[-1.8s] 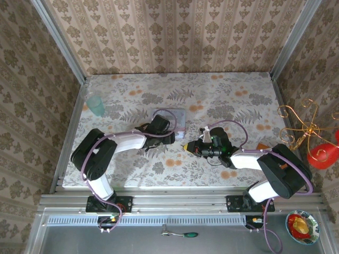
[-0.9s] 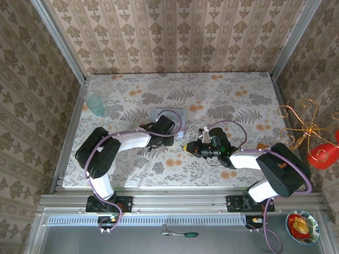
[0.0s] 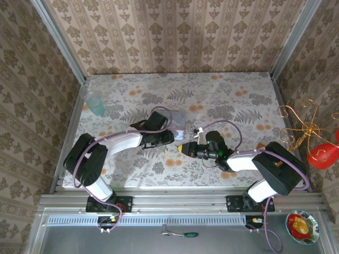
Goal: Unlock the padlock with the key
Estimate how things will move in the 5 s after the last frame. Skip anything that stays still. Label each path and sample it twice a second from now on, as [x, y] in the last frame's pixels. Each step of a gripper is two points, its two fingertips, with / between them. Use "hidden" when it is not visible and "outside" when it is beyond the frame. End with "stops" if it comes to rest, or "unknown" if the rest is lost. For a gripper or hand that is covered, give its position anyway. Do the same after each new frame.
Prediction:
robot's left gripper: [167, 141]/[172, 140] [168, 139]/[172, 137] [172, 138]/[175, 134] stops

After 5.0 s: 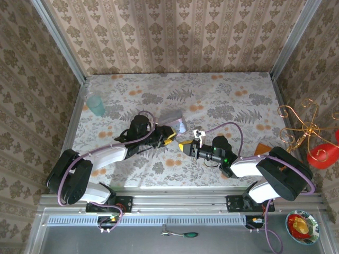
robot's left gripper: [174, 137]/[176, 133] [173, 136]/[175, 132] [174, 135]/[176, 131] [176, 139]/[178, 135] [168, 137]/[171, 134] [167, 140]/[171, 137] [166, 142]/[170, 140] [168, 143]/[172, 141] stops
robot's right gripper: [180, 144]/[180, 144] [180, 141]/[180, 141] [181, 141]/[181, 141] [181, 136]/[181, 136] [182, 143]/[182, 143] [180, 146]/[180, 146] [179, 153]/[179, 153] [175, 151]/[175, 151] [177, 151]/[177, 152] stops

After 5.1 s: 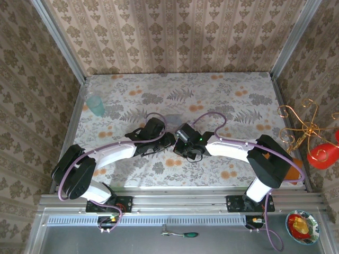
light blue tin box: [166, 128] [166, 128] [164, 128] [158, 128] stops
small key: hidden hidden hidden [177, 150] [180, 151] [178, 149] [174, 147] [173, 145] stops
robot's left gripper: [170, 143]/[174, 141] [170, 144]/[174, 141] [168, 143]/[173, 140] [162, 140]/[166, 138] [161, 148]/[165, 146] [157, 144]/[168, 143] [165, 143]/[173, 144] [172, 143]/[173, 143] [168, 140]/[172, 141] [169, 144]/[173, 148] [173, 143]/[175, 146]
robot's right gripper: [178, 152]/[178, 152] [177, 151]/[177, 151] [178, 152]/[179, 152] [180, 150]/[181, 151] [183, 150]/[184, 151] [182, 149]/[182, 150] [176, 148]/[177, 148] [175, 148]/[175, 148] [175, 144]/[176, 144] stops

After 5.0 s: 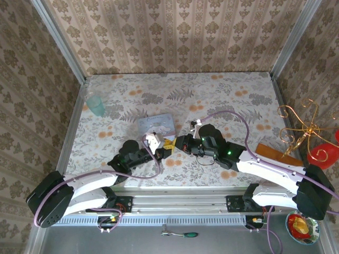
small key: [172, 144] [172, 144] [172, 144] [173, 144] [179, 148] [182, 150] [182, 154] [182, 158] [182, 160] stops
robot's left gripper: [173, 143]/[175, 146] [174, 144]/[175, 144] [174, 145]/[175, 146] [173, 145]/[173, 145] [181, 147]/[181, 147] [180, 151]/[180, 151] [180, 156]/[180, 157] [181, 160]/[181, 161] stops
robot's right gripper: [173, 143]/[174, 143] [173, 142]/[173, 142] [173, 142]/[173, 142] [174, 141]/[175, 142] [186, 144]/[191, 138] [182, 154]/[187, 145] [184, 153]/[187, 149] [183, 159]/[184, 157] [183, 161]/[184, 158] [184, 162]/[186, 157] [184, 161]/[186, 156]

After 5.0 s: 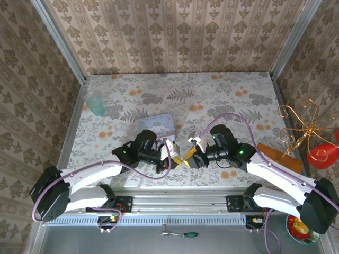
light blue tin box: [157, 129] [157, 129] [157, 129] [157, 129] [160, 124] [161, 124] [162, 122] [164, 122] [165, 122] stops
small padlock: [159, 141] [159, 141] hidden [159, 141] [164, 137] [164, 137] hidden hidden hidden [173, 135] [174, 135]
small key: [182, 161] [182, 161] [186, 149] [186, 148] [185, 148] [185, 149] [184, 147] [184, 150] [182, 146] [179, 143] [179, 142]
robot's left gripper: [181, 163]/[181, 163] [181, 163]/[181, 163] [162, 135]/[168, 140] [146, 149]/[156, 148] [154, 143]/[163, 143] [160, 139]/[169, 139] [165, 138]/[168, 137] [168, 136]/[169, 136] [172, 136]/[172, 135] stops
robot's right gripper: [184, 161]/[186, 156] [185, 160]/[185, 160] [190, 149]/[190, 148] [189, 147]/[189, 147] [187, 147]/[188, 147] [188, 148]/[188, 148] [188, 148]/[188, 148] [188, 151]/[188, 151] [184, 147]/[184, 147] [182, 143]/[182, 144] [182, 142]/[182, 142]

